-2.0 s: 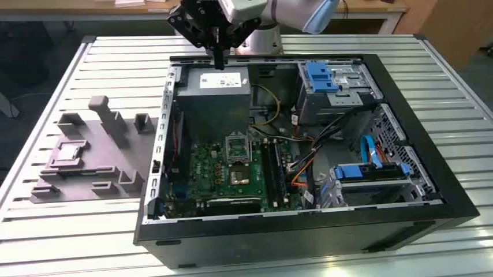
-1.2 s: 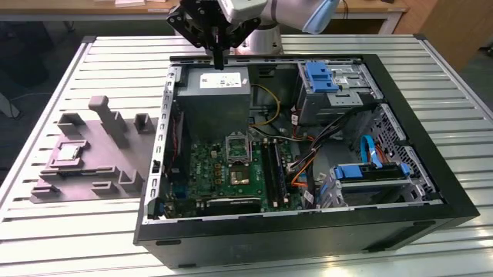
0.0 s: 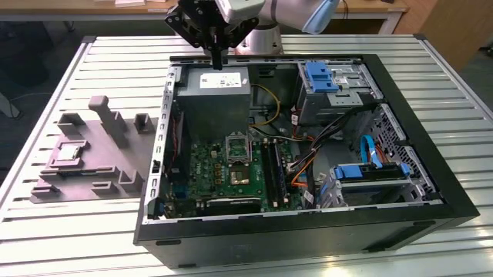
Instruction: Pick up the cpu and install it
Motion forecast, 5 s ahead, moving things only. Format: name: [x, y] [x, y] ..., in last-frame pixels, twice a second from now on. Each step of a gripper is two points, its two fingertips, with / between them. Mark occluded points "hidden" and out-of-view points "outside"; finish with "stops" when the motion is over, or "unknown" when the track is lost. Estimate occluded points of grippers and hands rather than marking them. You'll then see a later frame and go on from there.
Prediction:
gripper: [219, 69]/[219, 69] [213, 69]/[213, 69] [213, 69]/[212, 69] [212, 69]/[211, 69] [211, 69]/[211, 69] [210, 69]/[210, 70] stops

